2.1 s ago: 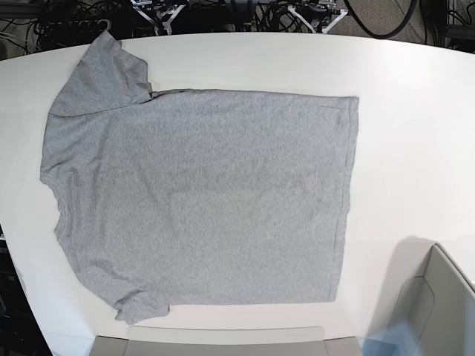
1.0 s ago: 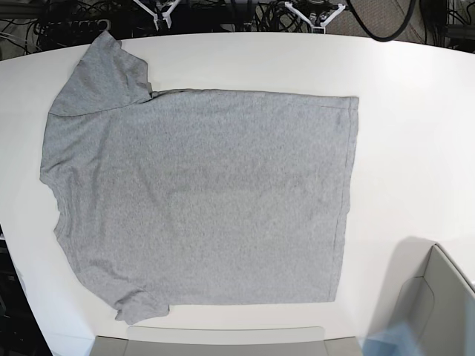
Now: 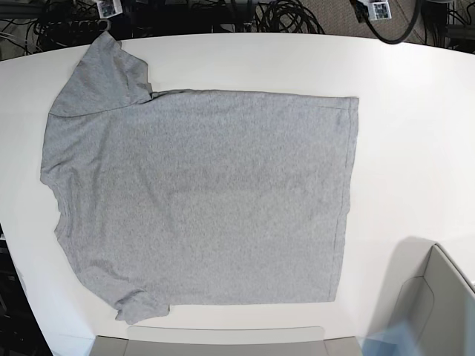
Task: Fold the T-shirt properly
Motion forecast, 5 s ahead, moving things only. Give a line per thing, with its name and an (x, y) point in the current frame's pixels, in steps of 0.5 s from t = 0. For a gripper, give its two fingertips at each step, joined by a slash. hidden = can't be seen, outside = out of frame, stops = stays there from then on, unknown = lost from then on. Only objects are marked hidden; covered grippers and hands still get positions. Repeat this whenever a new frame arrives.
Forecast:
grey T-shirt: (194, 190) (194, 190) (194, 190) (194, 190) (194, 190) (194, 190) (194, 190) (194, 190) (196, 189) (198, 185) (217, 170)
robot's left gripper: (345, 5)/(344, 5) (351, 90)/(350, 90) (358, 124)/(347, 122) (354, 123)/(343, 119) (340, 113)/(329, 108) (337, 112)/(326, 108) (335, 110)/(325, 107) (362, 103)/(356, 106) (337, 103)/(331, 106) (339, 97)/(339, 98) (372, 69)/(371, 69)
robot's right gripper: (127, 19)/(127, 19) (129, 101)/(128, 101) (143, 113)/(131, 117) (125, 86)/(103, 87) (88, 69)/(73, 64) (76, 70)/(62, 64) (122, 74)/(108, 71) (118, 72)/(103, 69) (118, 72)/(103, 70) (107, 69)/(106, 69) (89, 70)/(88, 70)

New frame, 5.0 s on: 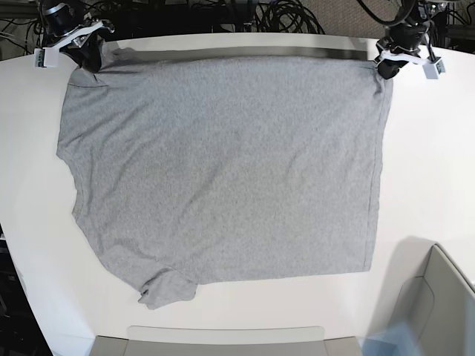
grey T-shirt: (219, 169) (224, 188) (226, 200) (226, 200) (226, 203) (226, 204) (226, 205) (226, 205) (228, 197) (228, 185) (227, 180)
robot's left gripper: (375, 70)/(374, 70) (376, 114)/(375, 115) (379, 148)/(378, 148) (369, 172)/(368, 173) (375, 187)/(374, 188) (375, 179)/(374, 181) (379, 167)/(375, 170) (356, 155)/(353, 157) (347, 140)/(346, 140) (351, 77)/(349, 77) (375, 140)/(375, 140)
robot's right gripper: (90, 70)/(88, 70) (85, 112)/(84, 112) (98, 155)/(96, 156) (113, 184)/(111, 184) (119, 192)/(118, 192) (120, 206)/(106, 206) (108, 190)/(92, 192) (105, 165)/(105, 165) (84, 161)/(84, 161) (100, 106)/(100, 106) (102, 107)/(102, 108)

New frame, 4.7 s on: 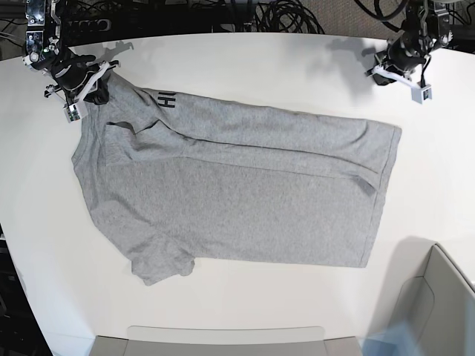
grey T-shirt: (227, 180) (227, 180) (230, 176) (238, 158) (246, 139) (251, 128) (251, 128) (254, 126) stops
robot's left gripper: (369, 65)/(369, 65) (367, 161)/(367, 161) (354, 111)/(354, 112) (363, 58)/(363, 58) (386, 58)/(386, 58) (408, 106)/(407, 106) (398, 119)/(398, 119) (398, 119)/(398, 119) (394, 120)/(394, 120) (389, 128)/(388, 128) (387, 135)/(387, 135)
robot's right gripper: (100, 98)/(100, 98) (103, 110)/(103, 110) (100, 111)/(100, 111) (105, 98)/(105, 98) (106, 81)/(105, 81) (92, 163)/(90, 163) (136, 203)/(136, 203) (128, 167)/(128, 167) (137, 234)/(123, 238) (158, 211)/(144, 214) (179, 211)/(166, 215)

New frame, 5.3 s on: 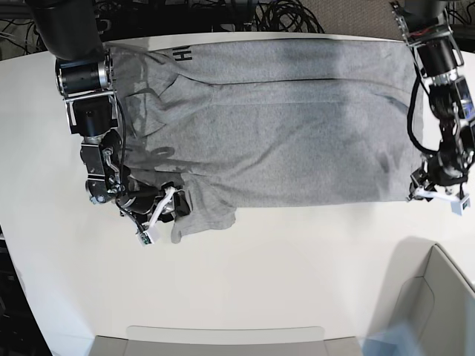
grey T-shirt: (253, 125) (253, 125) (253, 125) (253, 125) (252, 125) (253, 125) (253, 118) (254, 111) (254, 104) (253, 96) (253, 91)
robot's left gripper: (409, 184)/(402, 188) (406, 186)/(399, 189) (413, 183)/(407, 187) (408, 182)/(399, 186) (389, 188)/(388, 188) (404, 193)/(404, 193) (412, 175)/(412, 176) (418, 154)/(418, 154) (427, 136)/(426, 136) (424, 113)/(424, 113) (437, 102)/(437, 102)
robot's right gripper: (181, 210)/(167, 214) (181, 209)/(168, 213) (178, 209)/(165, 213) (178, 206)/(165, 210) (172, 208)/(169, 209) (174, 219)/(173, 220) (167, 206)/(166, 207) (169, 180)/(168, 180) (142, 167)/(141, 167) (136, 142)/(135, 142) (121, 125)/(120, 125)

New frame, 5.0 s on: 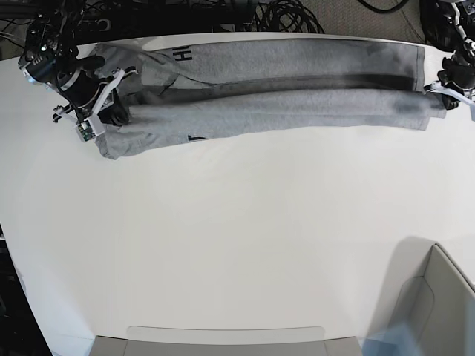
grey T-shirt: (253, 90) (252, 90) (251, 90) (249, 91) (243, 91) (237, 91) (243, 92) (249, 94) (255, 95) (250, 95) (248, 95)
robot's left gripper: (438, 102)/(437, 102) (428, 86)/(427, 86) (428, 89)/(420, 91) (419, 83)/(410, 84) (406, 78)/(397, 78) (366, 75)/(363, 74) (434, 88)/(432, 88) (444, 100)/(441, 100) (357, 94)/(355, 93) (312, 94)/(309, 93) (291, 102)/(281, 98)
robot's right gripper: (120, 123)/(119, 123) (121, 105)/(120, 105) (126, 106)/(111, 113) (131, 104)/(117, 111) (127, 108)/(114, 116) (127, 108)/(113, 116) (127, 111)/(114, 119) (128, 110)/(114, 118) stops

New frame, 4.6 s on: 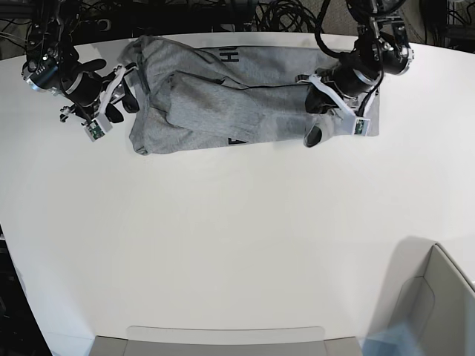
grey T-shirt: (249, 95) (248, 95) (248, 95) (248, 95) (248, 95) (248, 95) (248, 95) (248, 94) (245, 91) (245, 91) (266, 97)
robot's left gripper: (306, 99)/(303, 98) (284, 103)/(277, 100) (364, 123)/(364, 123) (319, 70)/(318, 70) (280, 38)/(279, 38) (286, 45)/(286, 44) stops
robot's right gripper: (132, 111)/(118, 119) (132, 110)/(118, 118) (132, 109)/(118, 117) (132, 114)/(118, 121) (138, 130)/(123, 137) (145, 115)/(135, 119) (151, 102)/(140, 105) (151, 102)/(141, 103) (136, 92)/(125, 93) (146, 98)/(135, 100) (192, 105)/(184, 109)

